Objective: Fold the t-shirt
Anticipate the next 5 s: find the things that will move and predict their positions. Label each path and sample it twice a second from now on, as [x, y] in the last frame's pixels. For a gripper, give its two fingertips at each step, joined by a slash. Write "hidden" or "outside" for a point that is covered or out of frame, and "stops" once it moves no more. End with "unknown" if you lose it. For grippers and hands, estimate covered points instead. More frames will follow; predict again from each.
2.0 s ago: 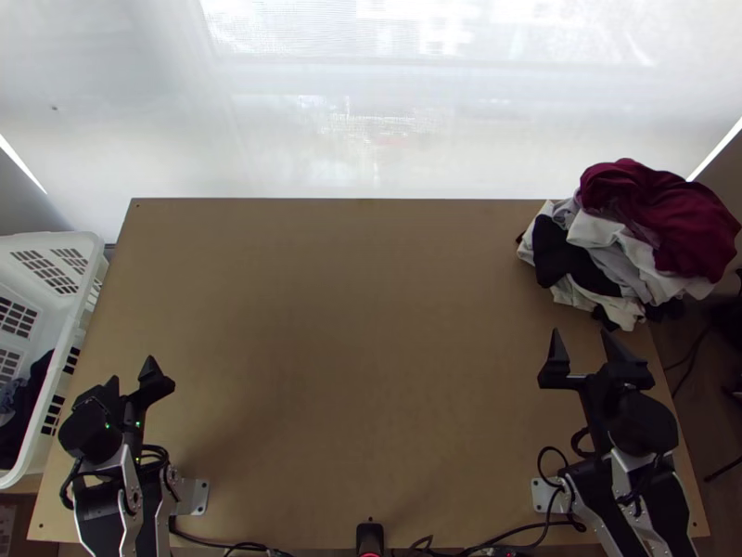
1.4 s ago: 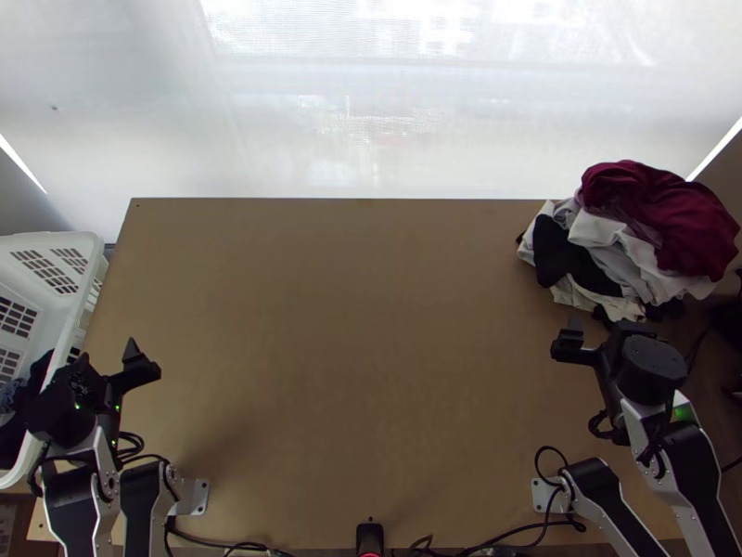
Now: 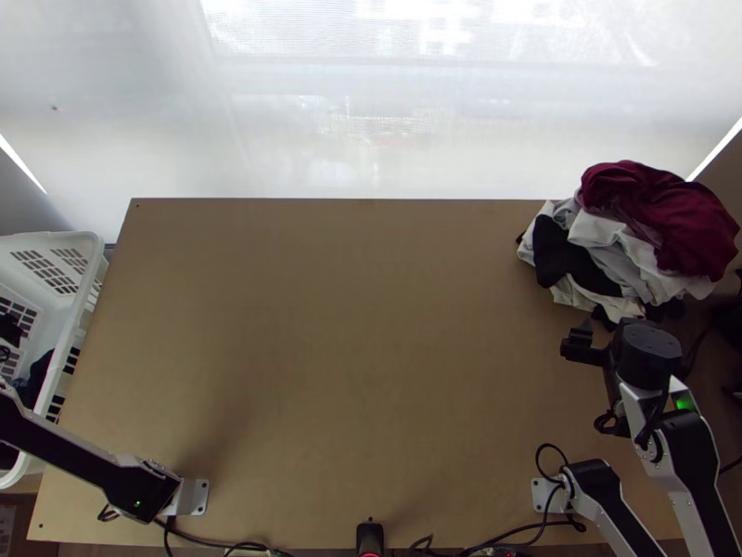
black t-shirt: [19, 415] [19, 415] [19, 415] [20, 392] [25, 333] [30, 273] [108, 252] [298, 286] [350, 320] [364, 338] [366, 341]
robot's left gripper: outside/[19, 344] [23, 389]/[46, 363] [45, 380]/[50, 374] [20, 359]/[20, 359] outside outside outside [299, 159]/[299, 159] [450, 273]/[450, 273] [453, 286]/[490, 326] [301, 212]/[346, 235]
robot's right gripper: [583, 318]/[638, 327] [585, 323]/[641, 331] [586, 328]/[641, 335] [585, 331]/[640, 338] [582, 332]/[636, 339] [584, 332]/[638, 340] [586, 339]/[641, 348] [593, 338]/[647, 350] [603, 338]/[657, 352] [602, 330]/[658, 343] [541, 299]/[596, 283]

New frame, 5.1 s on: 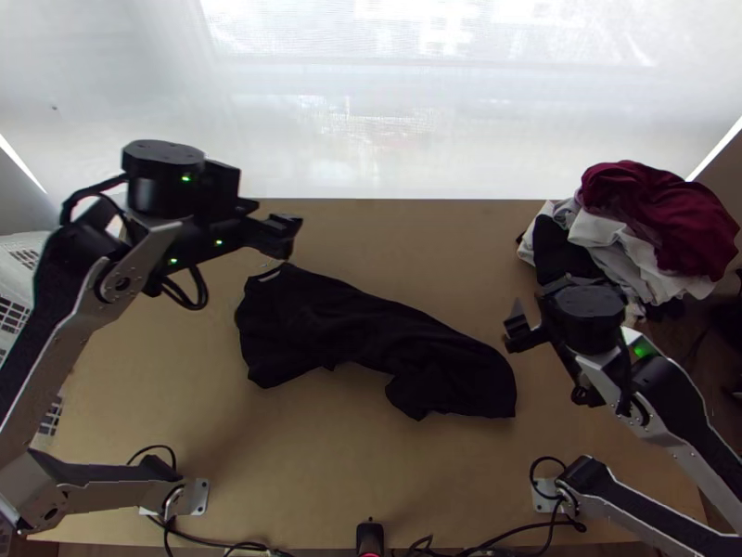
black t-shirt: [366, 341] [366, 341] [366, 341] [366, 341] [370, 337] [381, 318] [392, 308] [391, 309] [387, 311] [387, 311] [384, 298]
robot's left gripper: [264, 207]/[311, 225] [153, 251]/[199, 249] [141, 307]/[181, 296] [157, 319]/[194, 306] [184, 330]/[220, 320] [228, 338]/[264, 340] [318, 337]/[348, 360] [412, 346]/[437, 380] [435, 369]/[455, 404] [443, 381]/[462, 416] [439, 371]/[439, 371]
robot's right gripper: [517, 299]/[567, 276] [404, 332]/[432, 293] [355, 361]/[377, 329] [351, 357]/[357, 348] [345, 293]/[345, 293] [405, 193]/[405, 193] [465, 182]/[465, 182] [481, 197]/[481, 197] [483, 203]/[483, 203] [486, 209]/[486, 209] [492, 207]/[492, 207]

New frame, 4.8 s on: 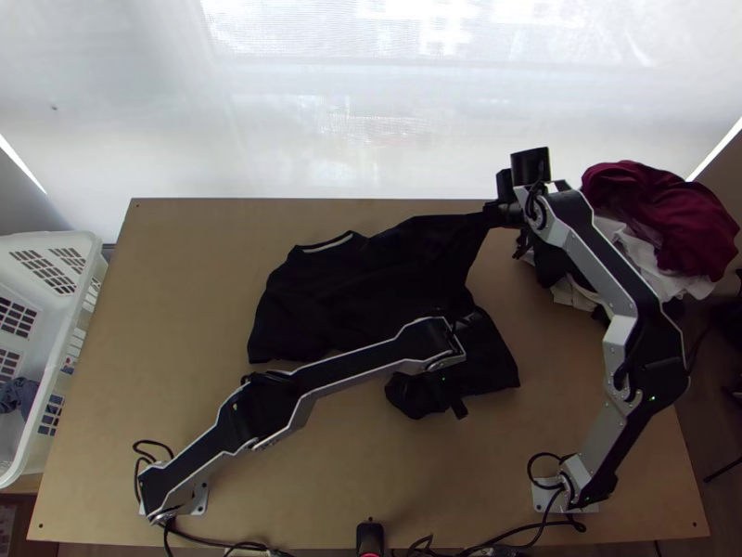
black t-shirt: [387, 311] [379, 278] [370, 245] [371, 252] [379, 284] [387, 317] [382, 321] [368, 306] [360, 297] stops
robot's left gripper: [440, 386]/[447, 398] [418, 317]/[418, 317] [311, 212]/[311, 212] [181, 153]/[181, 153] [97, 161]/[97, 161] [110, 246]/[110, 246] [225, 278]/[225, 278] [233, 236]/[233, 236] [237, 222]/[237, 222] [230, 228]/[258, 226] [199, 272]/[229, 271]
robot's right gripper: [489, 210]/[489, 210] [502, 196]/[502, 196] [541, 173]/[541, 173] [623, 142]/[623, 142] [736, 154]/[736, 154] outside [622, 201]/[622, 201] [502, 167]/[502, 167] [464, 160]/[464, 160] [439, 180]/[475, 170] [423, 193]/[463, 178]

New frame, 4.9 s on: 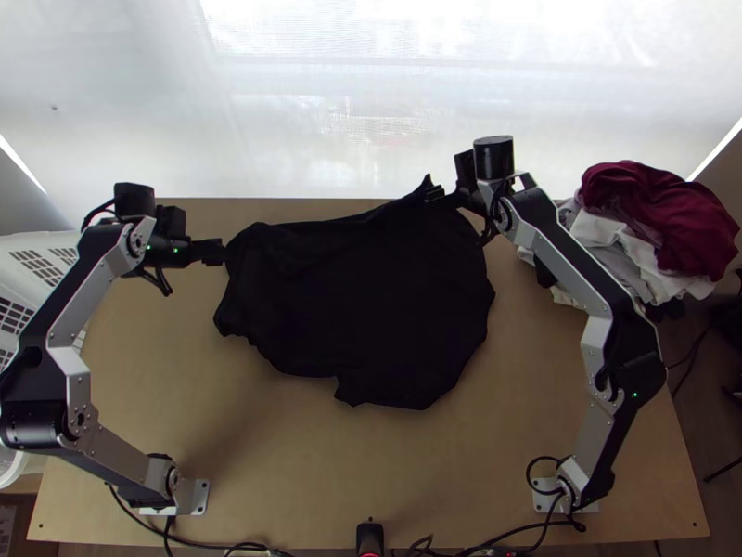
black t-shirt: [361, 298] [361, 298] [361, 298] [361, 298] [361, 297] [361, 296] [361, 295] [362, 287] [366, 272] [357, 263] [328, 246]
robot's left gripper: [202, 257]/[232, 256] [202, 315]/[229, 315] [215, 325]/[230, 325] [225, 323]/[225, 323] [219, 294]/[219, 294] [217, 286]/[217, 286] [215, 290]/[215, 290] [204, 288]/[204, 288] [208, 278]/[208, 278] [201, 257]/[201, 257] [148, 195]/[148, 195]
robot's right gripper: [428, 187]/[467, 174] [416, 213]/[457, 192] [422, 235]/[463, 212] [411, 268]/[449, 241] [373, 382]/[396, 344] [347, 416]/[364, 379] [342, 407]/[351, 389] [362, 359]/[362, 358] [413, 295]/[413, 294] [444, 248]/[445, 247] [495, 179]/[495, 179]

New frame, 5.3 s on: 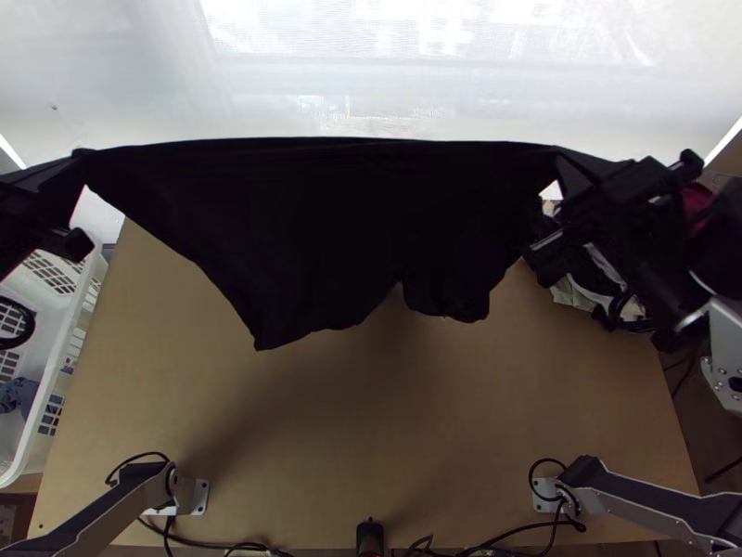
black t-shirt: [337, 226] [341, 255] [347, 300] [351, 313] [355, 311] [357, 299] [354, 288] [351, 279] [351, 285] [351, 291] [351, 291]
robot's left gripper: [81, 155]/[81, 155] outside [24, 220]/[24, 220] [173, 241]/[173, 241] [229, 237]/[229, 237] [235, 212]/[235, 212] [238, 198]/[238, 198] [239, 194]/[239, 194] [239, 198]/[239, 198] [231, 213]/[257, 212] [233, 287]/[259, 290]
robot's right gripper: [560, 139]/[561, 139] [738, 119]/[739, 119] [700, 200]/[700, 199] [511, 225]/[511, 224] [456, 200]/[456, 200] [436, 182]/[436, 182] [430, 168]/[430, 168] [427, 168]/[427, 168] [428, 180]/[429, 180] [413, 205]/[447, 193] [428, 219]/[466, 204]

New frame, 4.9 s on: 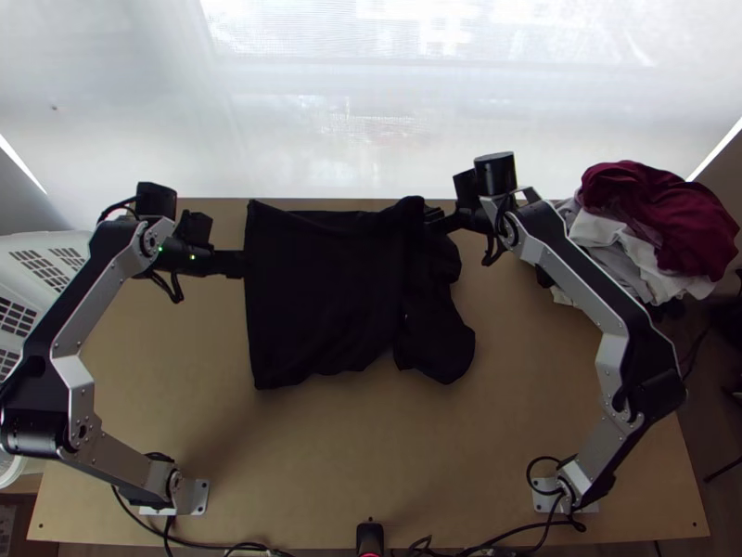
black t-shirt: [351, 291] [351, 291] [351, 291] [351, 289] [351, 283] [348, 280] [346, 277] [345, 276] [346, 278] stops
robot's left gripper: [231, 268]/[257, 269] [253, 348]/[273, 354] [256, 378]/[274, 384] [264, 365]/[264, 365] [242, 309]/[242, 309] [234, 299]/[234, 299] [231, 301]/[231, 301] [229, 307]/[229, 307] [231, 308]/[231, 308] [230, 308]/[230, 308] [230, 299]/[230, 299]
robot's right gripper: [424, 212]/[462, 197] [440, 241]/[480, 223] [443, 273]/[483, 250] [435, 319]/[470, 292] [438, 404]/[459, 369] [441, 365]/[444, 360] [451, 279]/[452, 279] [441, 286]/[474, 266] [438, 340]/[469, 319] [431, 343]/[451, 330] [444, 319]/[444, 318]

